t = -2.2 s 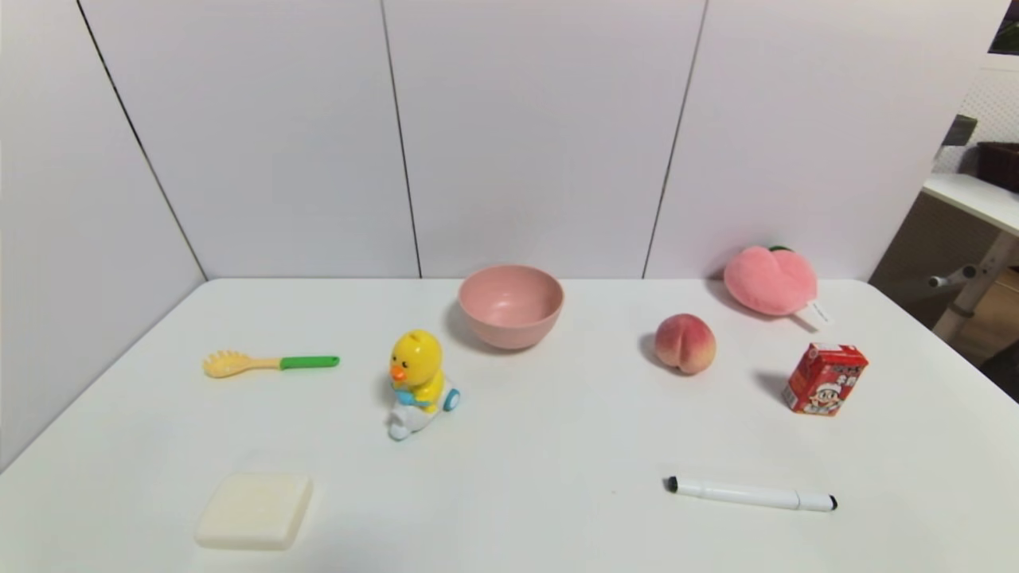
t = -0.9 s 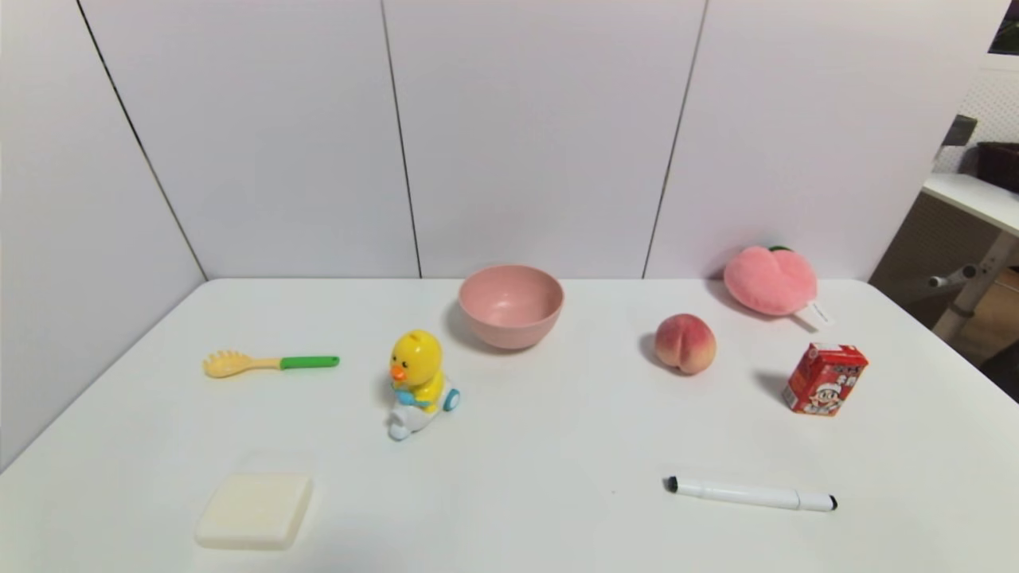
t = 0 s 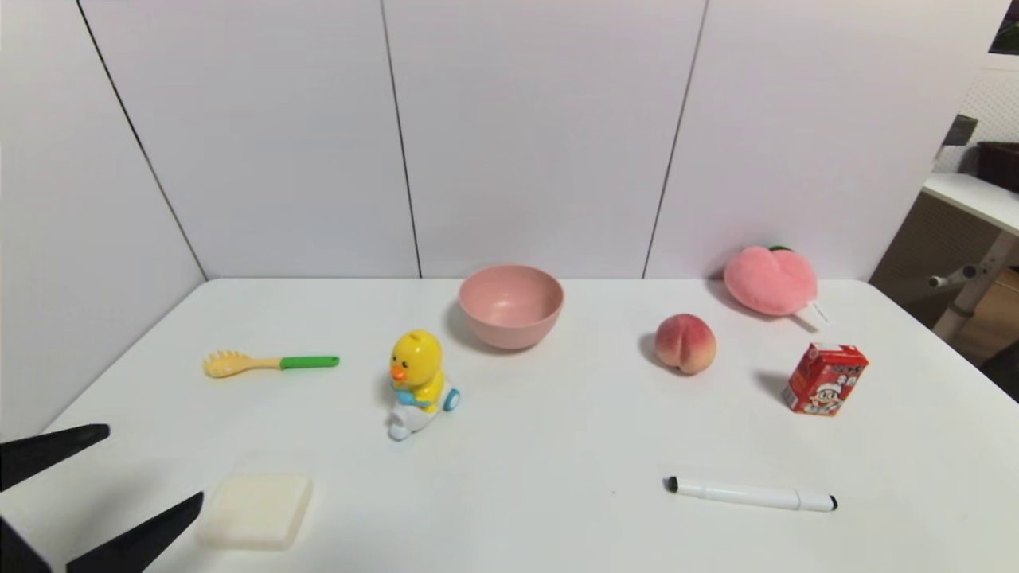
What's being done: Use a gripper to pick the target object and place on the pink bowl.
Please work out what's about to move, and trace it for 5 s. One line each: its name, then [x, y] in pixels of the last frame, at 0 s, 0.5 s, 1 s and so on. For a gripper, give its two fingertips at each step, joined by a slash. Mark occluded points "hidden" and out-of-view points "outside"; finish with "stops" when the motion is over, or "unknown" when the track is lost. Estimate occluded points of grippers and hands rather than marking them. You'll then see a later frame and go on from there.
robot's left gripper: [95, 437]/[188, 500] [247, 383]/[320, 450] [301, 302]/[372, 363] [351, 255]/[408, 314] [387, 290]/[431, 346] [391, 321]/[435, 372] [398, 324]/[448, 370] [396, 322]/[448, 367] [402, 329]/[461, 372] [397, 342]/[458, 385] [394, 345]/[455, 388]

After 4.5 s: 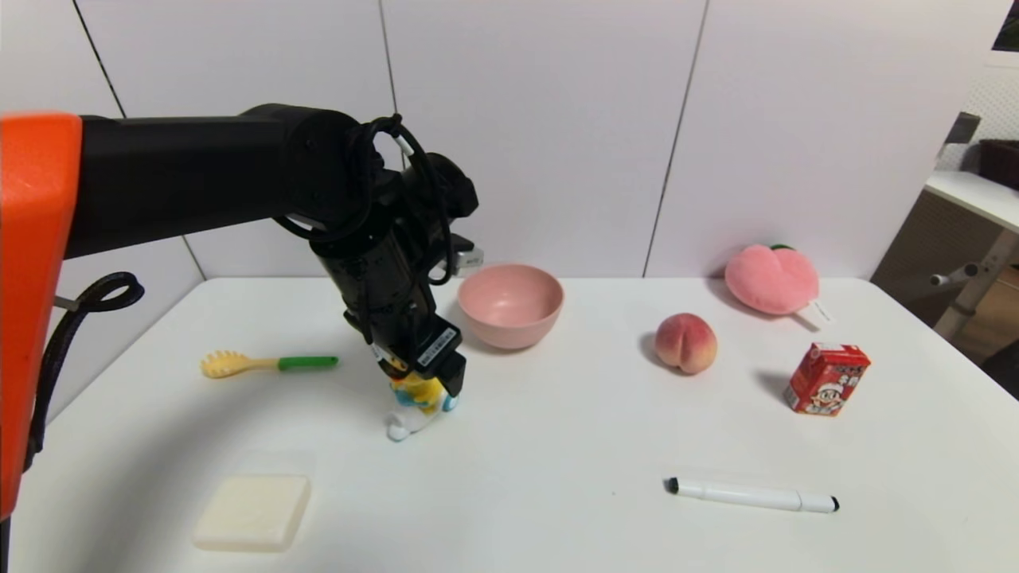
yellow duck toy: [420, 384] [420, 384] [420, 384] [418, 382] [414, 361] [422, 309] [456, 267] [485, 258] [492, 272] [498, 284] [500, 288]
robot's left gripper: [397, 342]/[458, 386] [393, 345]/[455, 388] [402, 353]/[441, 380] [407, 356]/[437, 377] [396, 335]/[428, 356] [399, 273]/[434, 291] [437, 236]/[472, 250] [472, 234]/[505, 246] [483, 252]/[514, 265] [485, 263]/[515, 276] [484, 264]/[522, 280]

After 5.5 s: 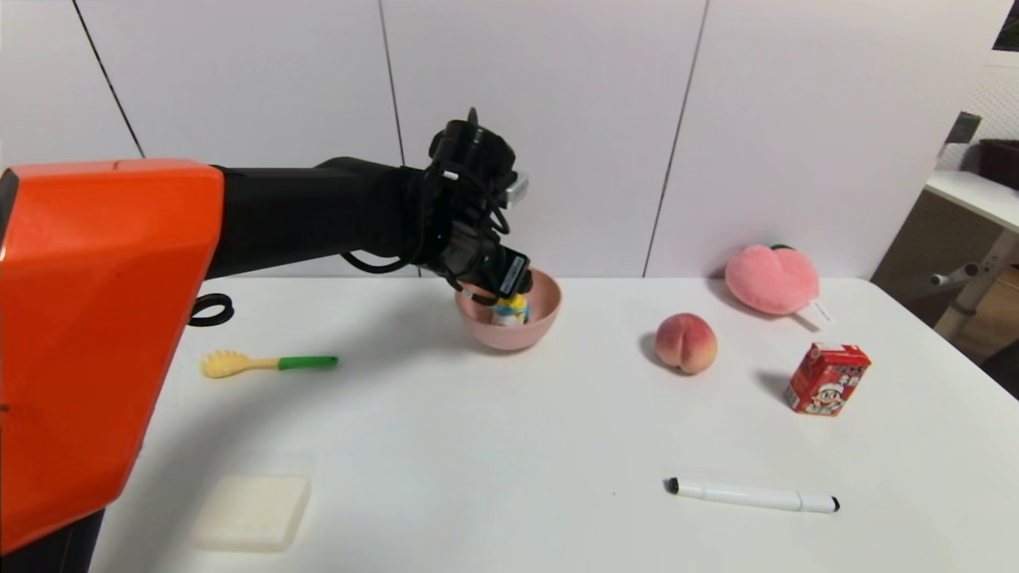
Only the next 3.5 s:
robot's left gripper: [479, 259]/[530, 282] [413, 235]/[482, 269] [176, 333]/[264, 394] [13, 463]/[118, 522] outside outside outside outside

